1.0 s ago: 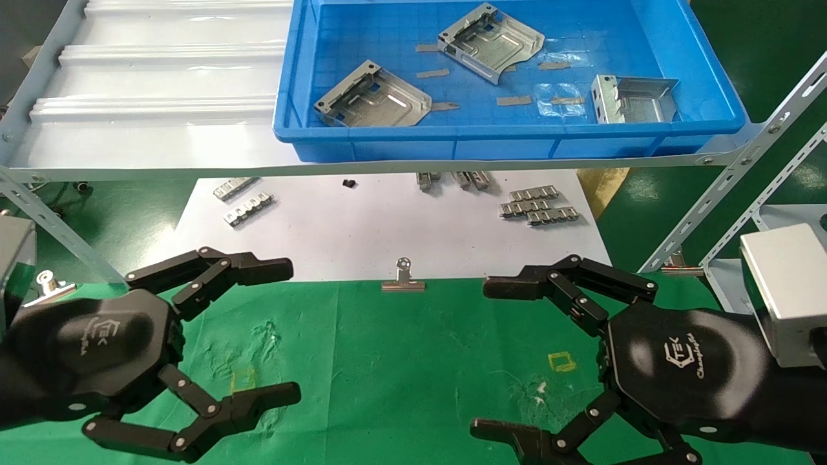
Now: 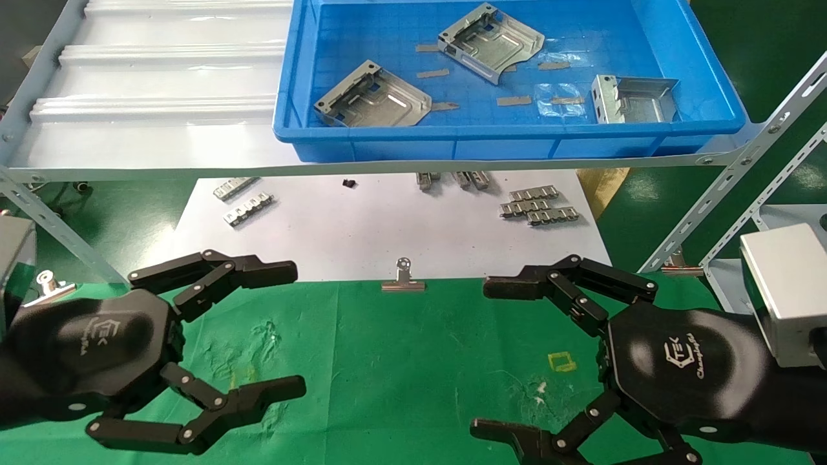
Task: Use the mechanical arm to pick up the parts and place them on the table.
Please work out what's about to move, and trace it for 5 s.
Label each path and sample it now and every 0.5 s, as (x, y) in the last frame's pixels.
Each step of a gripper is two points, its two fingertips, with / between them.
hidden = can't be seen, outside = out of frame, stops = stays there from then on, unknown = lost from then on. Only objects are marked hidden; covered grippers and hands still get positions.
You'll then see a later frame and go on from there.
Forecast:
stamped metal bracket: (491, 41) (491, 41) (491, 41) (491, 41) (491, 41) (490, 40) (486, 36) hidden (476, 1) (505, 136) (523, 288)
robot's left gripper: (246, 337)/(236, 260) (254, 324)/(245, 268) (259, 304)/(255, 281) (259, 295)/(258, 290) (259, 298)/(257, 286) (257, 314)/(251, 274) (249, 333)/(239, 263) (245, 340)/(234, 259) stops
robot's right gripper: (476, 444)/(482, 326) (465, 388)/(477, 281) (427, 126)/(464, 74) (427, 65)/(470, 35) (446, 74)/(486, 47) (449, 76)/(473, 57) (448, 75)/(457, 69) (462, 14)/(465, 12) (462, 27)/(464, 24) (495, 175)/(495, 171) (531, 345)/(531, 342)

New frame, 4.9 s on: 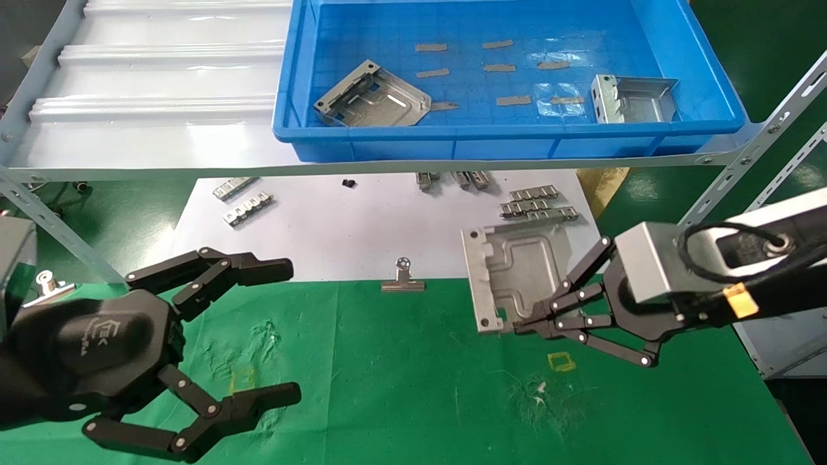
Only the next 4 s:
stamped metal bracket: (518, 276) (544, 336) (562, 348) stops
robot's right gripper: (524, 324)/(523, 320) (554, 392)/(553, 389) (574, 408)/(573, 405) (570, 397)/(570, 394) (565, 383)/(563, 374) (532, 367)/(529, 335) (523, 384)/(520, 328) (485, 391)/(487, 323) (466, 394)/(472, 316)

